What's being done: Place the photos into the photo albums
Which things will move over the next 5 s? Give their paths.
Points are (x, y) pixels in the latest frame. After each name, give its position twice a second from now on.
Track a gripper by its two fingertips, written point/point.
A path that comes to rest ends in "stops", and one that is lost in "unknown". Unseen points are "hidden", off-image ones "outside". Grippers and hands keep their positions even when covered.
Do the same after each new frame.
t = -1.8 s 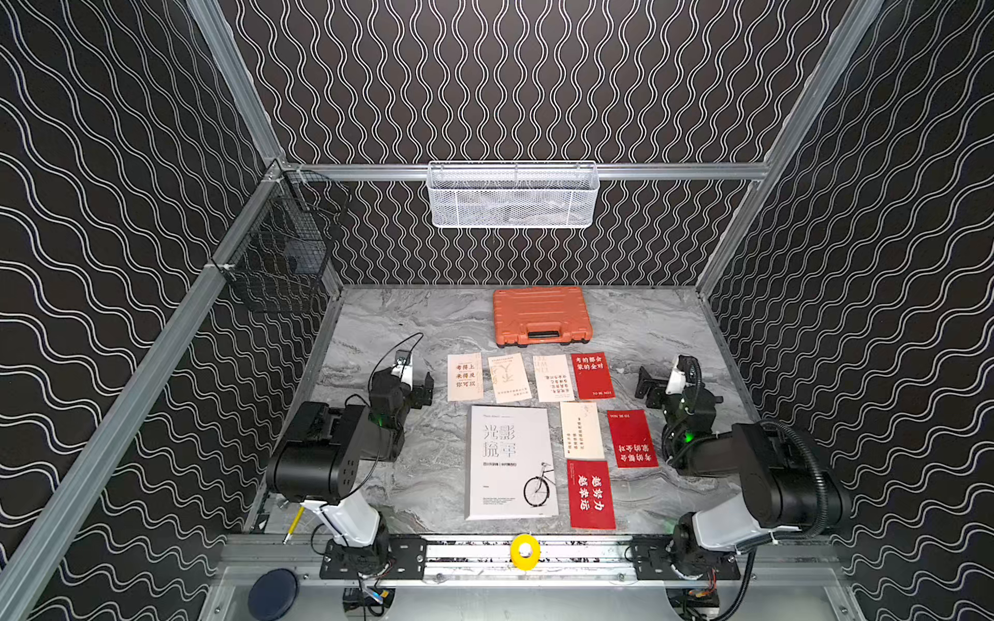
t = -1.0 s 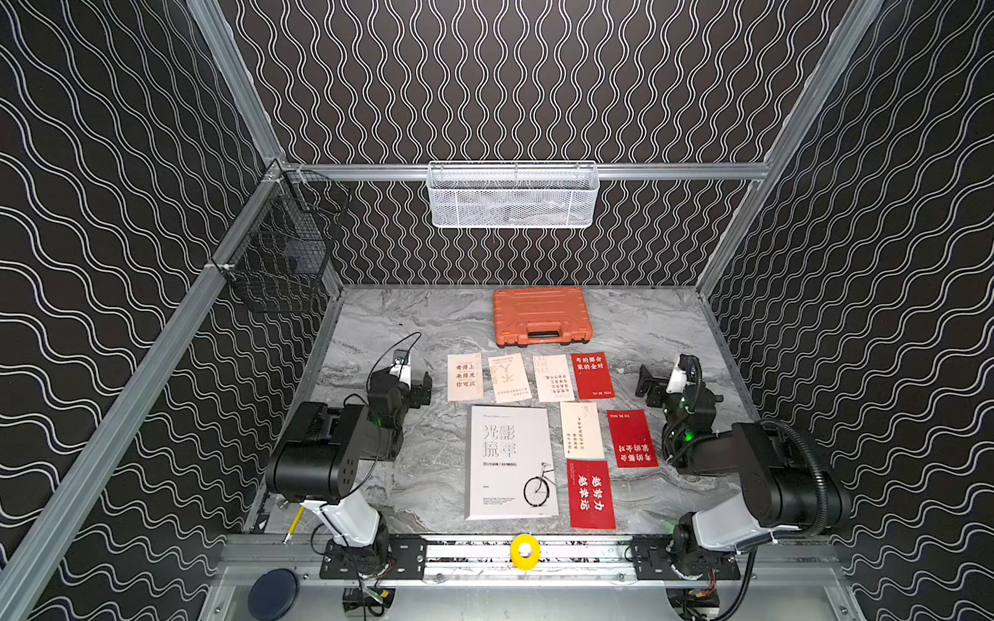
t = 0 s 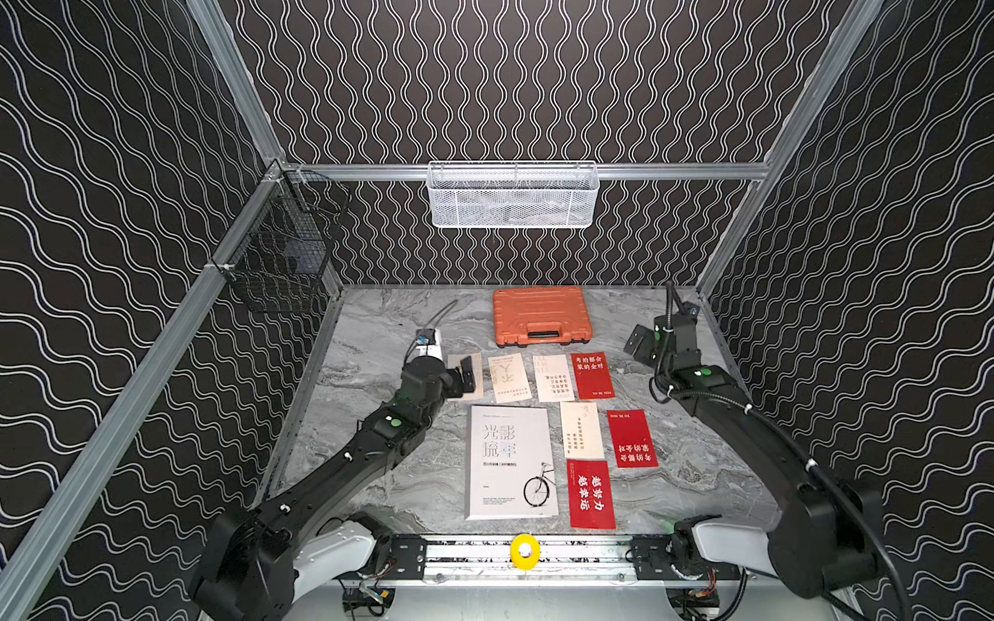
robot's left gripper: (430, 360)/(469, 358) (458, 419)/(491, 424) (458, 466)/(486, 468) (468, 474)/(495, 475) (473, 475)/(500, 477) (478, 472)/(504, 473) (477, 468)/(503, 469) (483, 464)/(499, 465) (476, 459)/(493, 461) (461, 457)/(479, 459) (461, 458)/(478, 460)
robot's right gripper: (637, 334)/(676, 351) (574, 401)/(605, 404) (544, 452)/(564, 455) (536, 459)/(559, 465) (533, 462)/(553, 467) (537, 459)/(556, 465) (536, 451)/(553, 455) (534, 449)/(549, 452) (525, 446)/(540, 447) (518, 444)/(537, 444) (516, 450)/(537, 449)

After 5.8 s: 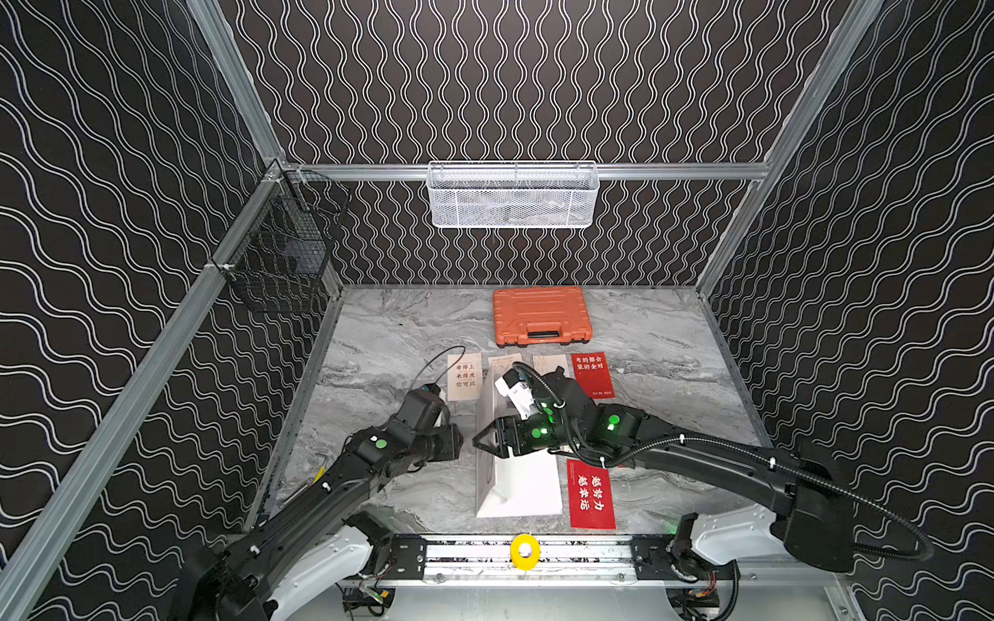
white photo album: (514, 447) (499, 447) (471, 455) (467, 463) stops
robot's left gripper: (445, 441)/(462, 440) (405, 403)/(426, 399) (379, 384)/(404, 379) (419, 408)/(439, 406) (495, 444)/(513, 450) (544, 482)/(553, 486) (561, 493)/(570, 497) (565, 494)/(574, 498) (568, 493)/(577, 497) (560, 489)/(568, 492) (561, 489)/(568, 491)
robot's right gripper: (474, 442)/(493, 438) (443, 439)/(462, 435) (413, 444)/(434, 439) (454, 438)/(485, 427) (542, 438)/(577, 441) (582, 473)/(607, 478) (591, 486)/(617, 493) (586, 490)/(611, 498) (585, 487)/(608, 494) (582, 484)/(598, 489) (578, 487)/(589, 489)

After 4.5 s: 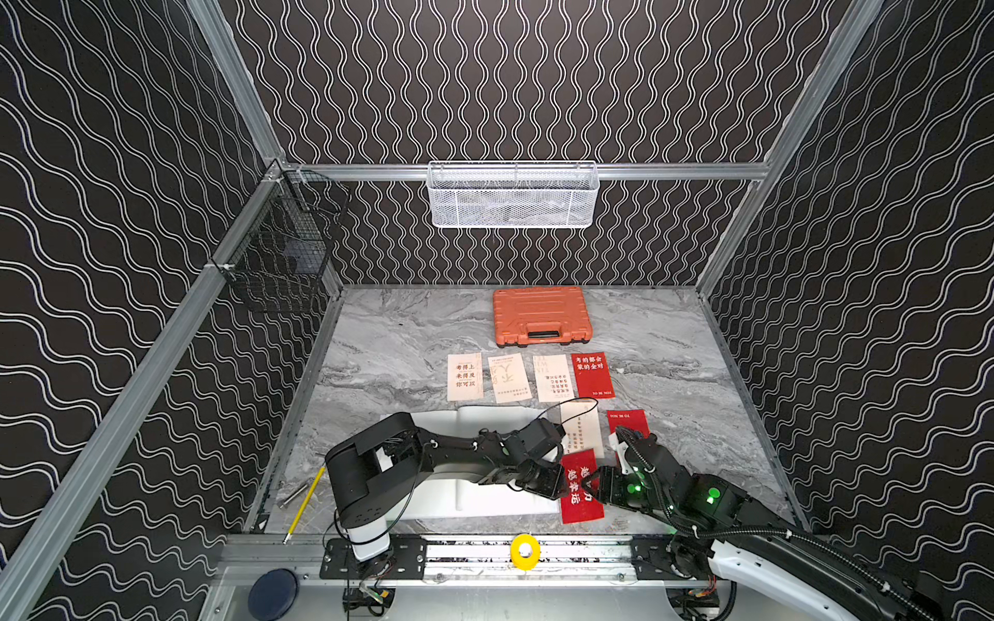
red card with large white characters: (579, 486) (578, 483) (571, 470) (556, 447) (530, 451) (522, 447) (523, 446) (523, 437) (515, 415) (508, 397) (508, 395)
robot's left gripper: (559, 489)/(567, 491) (561, 489)/(568, 491) (563, 463)/(579, 469) (502, 409)/(524, 408) (504, 415)/(517, 411) (510, 426)/(517, 424) (517, 426)/(517, 426) (517, 420)/(517, 420) (496, 393)/(496, 392) (494, 383)/(494, 383) (493, 382)/(493, 382)
robot's right gripper: (582, 485)/(598, 489) (578, 486)/(588, 489) (586, 471)/(587, 472) (568, 446)/(569, 446) (540, 453)/(540, 453) (534, 445)/(534, 445) (532, 445)/(532, 445) (535, 437)/(537, 438) (548, 427)/(554, 432) (540, 410)/(544, 417) (521, 398)/(523, 403)

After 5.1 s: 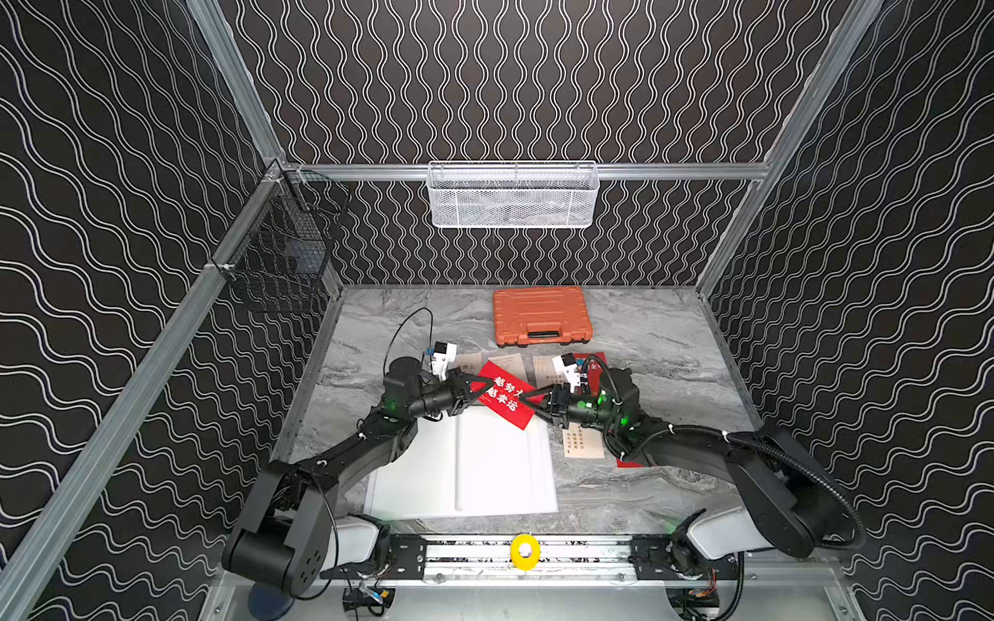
red card with large white characters: (508, 394) (506, 393) (516, 394) (490, 413) (479, 417) (476, 418) (476, 424) (477, 432) (470, 436) (463, 434) (460, 433)
robot's left gripper: (493, 382)/(493, 382) (490, 384)/(491, 383) (453, 402)/(470, 393) (422, 431)/(439, 419) (404, 434)/(420, 419) (393, 433)/(408, 418) (387, 434)/(403, 419) stops
robot's right gripper: (520, 398)/(521, 402) (516, 395)/(516, 396) (524, 396)/(524, 396) (490, 415)/(491, 415) (481, 414)/(482, 414) (479, 417)/(480, 417) (483, 431)/(484, 431) (483, 432)/(484, 432) (482, 437)/(482, 437) (474, 433)/(475, 433) (464, 430)/(468, 430)

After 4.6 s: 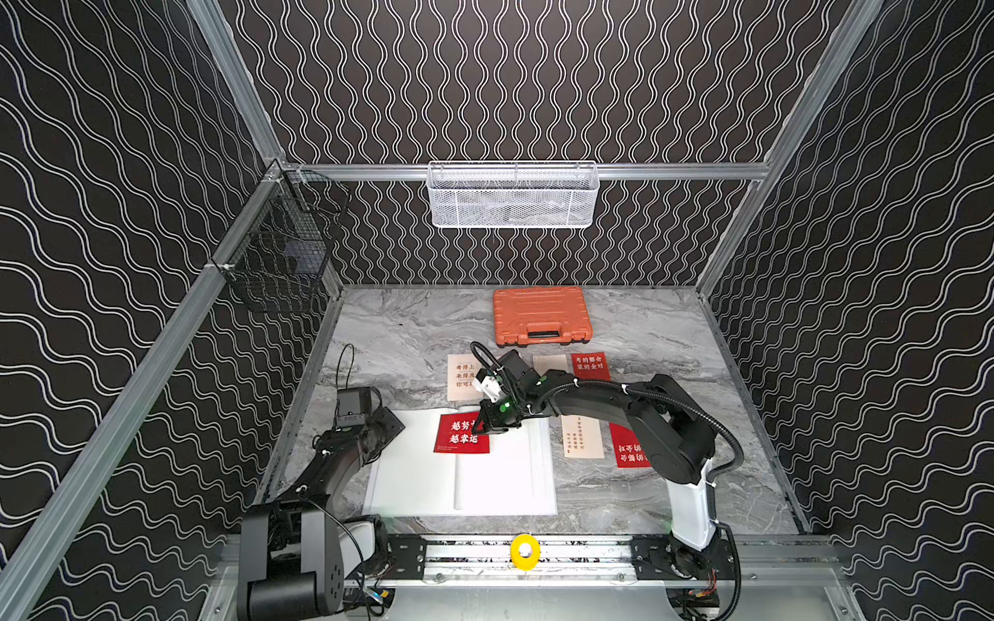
red card with large white characters: (461, 433) (459, 432) (457, 432) (442, 433) (427, 432) (420, 432) stops
robot's left gripper: (384, 437)/(399, 422) (384, 438)/(400, 423) (384, 440)/(400, 425) (380, 438)/(395, 422) (380, 438)/(395, 423) (380, 437)/(395, 422) (381, 438)/(396, 422) (383, 424)/(400, 410) (461, 411)/(480, 408) (532, 431)/(547, 433) (554, 436)/(568, 437)
robot's right gripper: (473, 432)/(473, 432) (463, 429)/(470, 429) (476, 429)/(487, 429) (460, 435)/(470, 435) (444, 431)/(455, 431) (436, 431)/(450, 431) (430, 429)/(447, 429) (454, 422)/(474, 420) (529, 415)/(551, 417) (581, 422)/(602, 429) (586, 424)/(606, 432)

